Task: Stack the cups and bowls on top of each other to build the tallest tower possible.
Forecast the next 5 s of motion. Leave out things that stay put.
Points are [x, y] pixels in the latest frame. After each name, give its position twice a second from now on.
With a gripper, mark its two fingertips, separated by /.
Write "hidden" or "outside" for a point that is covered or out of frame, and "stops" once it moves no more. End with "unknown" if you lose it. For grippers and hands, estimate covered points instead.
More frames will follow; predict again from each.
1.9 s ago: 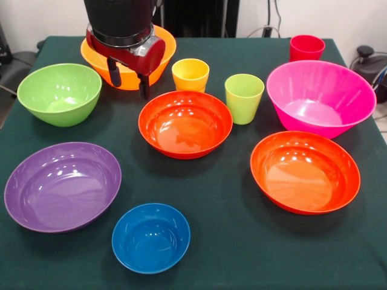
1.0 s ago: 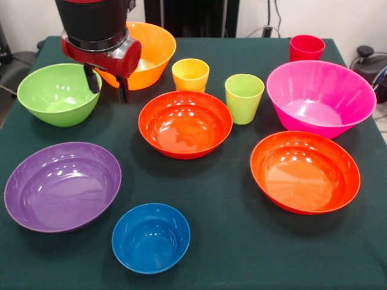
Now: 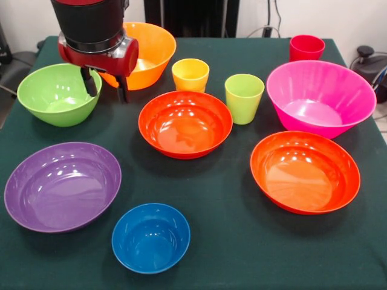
gripper: [123, 102]/[99, 96] [111, 95]/[89, 89] [100, 86]/[78, 79] [96, 85]/[75, 79] [103, 91]/[82, 85] [115, 101]/[95, 96] [117, 104]/[97, 99] [115, 104]/[95, 98] [104, 103]/[85, 98] [100, 105]/[81, 100] [100, 107]/[82, 103]

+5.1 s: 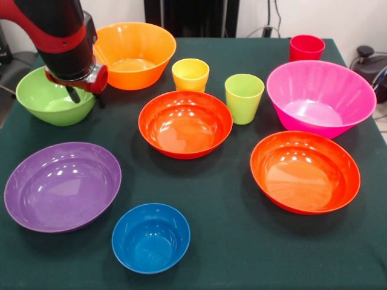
green bowl: [58, 94] [58, 94] [58, 94] [57, 94] [51, 93] [45, 94] [44, 94] [44, 94] [56, 86] [65, 76] [74, 70]
gripper: [100, 108]/[82, 103] [101, 108]/[83, 104] [101, 111]/[83, 106] [101, 111]/[83, 106] [90, 108]/[87, 107] [82, 105]/[81, 105] [80, 103]/[80, 103] [83, 95]/[83, 95] [98, 86]/[98, 86] [111, 74]/[111, 74] [124, 64]/[124, 64]

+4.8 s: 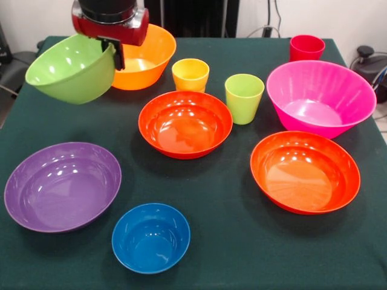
green bowl: [71, 69] [78, 71] [89, 78] [122, 92] [174, 115] [190, 145] [165, 158] [135, 161] [118, 170] [114, 195] [122, 219]
gripper: [119, 68]/[119, 68] [129, 65]/[129, 65] [140, 76]/[140, 76] [179, 91]/[179, 91] [236, 116]/[236, 116] [249, 149]/[249, 149] [219, 167]/[219, 167] [194, 167]/[194, 167] [185, 176]/[185, 176] [177, 211]/[177, 211] [182, 232]/[182, 232]

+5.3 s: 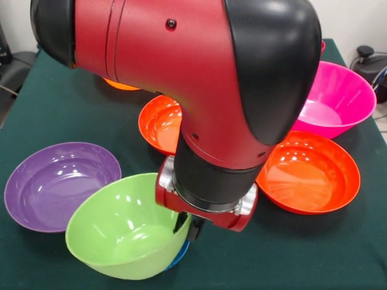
green bowl: [129, 226] [148, 228] [167, 222] [177, 201] [170, 191] [153, 189] [147, 189] [145, 189] [144, 188] [139, 188] [136, 191]
gripper: [186, 236]/[186, 236] [205, 239]/[205, 239] [227, 233]/[227, 233] [237, 210]/[237, 210] [237, 195]/[237, 195] [219, 197]/[219, 197] [206, 199]/[206, 199] [205, 199]/[205, 199] [203, 199]/[203, 199] [199, 198]/[199, 198] [195, 198]/[195, 198]

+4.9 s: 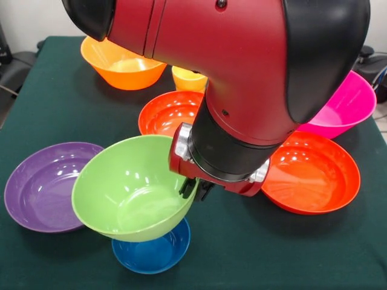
green bowl: [136, 188] [139, 202] [147, 219] stops
gripper: [195, 198]/[195, 198] [206, 202]/[182, 195] [201, 201]/[171, 191] [207, 196]/[177, 187] [266, 183]/[235, 181] [315, 142]/[283, 144] [324, 122]/[292, 125] [312, 122]/[282, 124] [291, 116]/[262, 116] [276, 99]/[248, 94] [259, 95]/[232, 88]

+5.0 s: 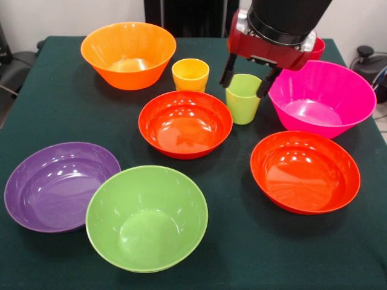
gripper: [259, 95]/[232, 88] [232, 96]/[206, 87] [213, 119]/[189, 109] [219, 124]/[195, 115] [247, 111]/[222, 103] [293, 91]/[264, 83] [349, 84]/[319, 77] outside outside/[380, 86] [372, 109]/[346, 96] [352, 113]/[327, 99]

